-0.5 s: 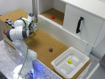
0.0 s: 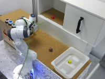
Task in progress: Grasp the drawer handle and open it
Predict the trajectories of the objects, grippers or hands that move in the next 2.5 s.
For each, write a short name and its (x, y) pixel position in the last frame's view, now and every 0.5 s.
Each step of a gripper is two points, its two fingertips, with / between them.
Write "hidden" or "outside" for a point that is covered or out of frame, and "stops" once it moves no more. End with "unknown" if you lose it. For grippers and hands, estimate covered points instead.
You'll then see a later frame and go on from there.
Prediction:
gripper: (32, 31)/(29, 28) (31, 30)/(30, 28) (32, 30)/(31, 29) (34, 31)/(33, 30) (36, 33)/(35, 31) (39, 34)/(38, 33)

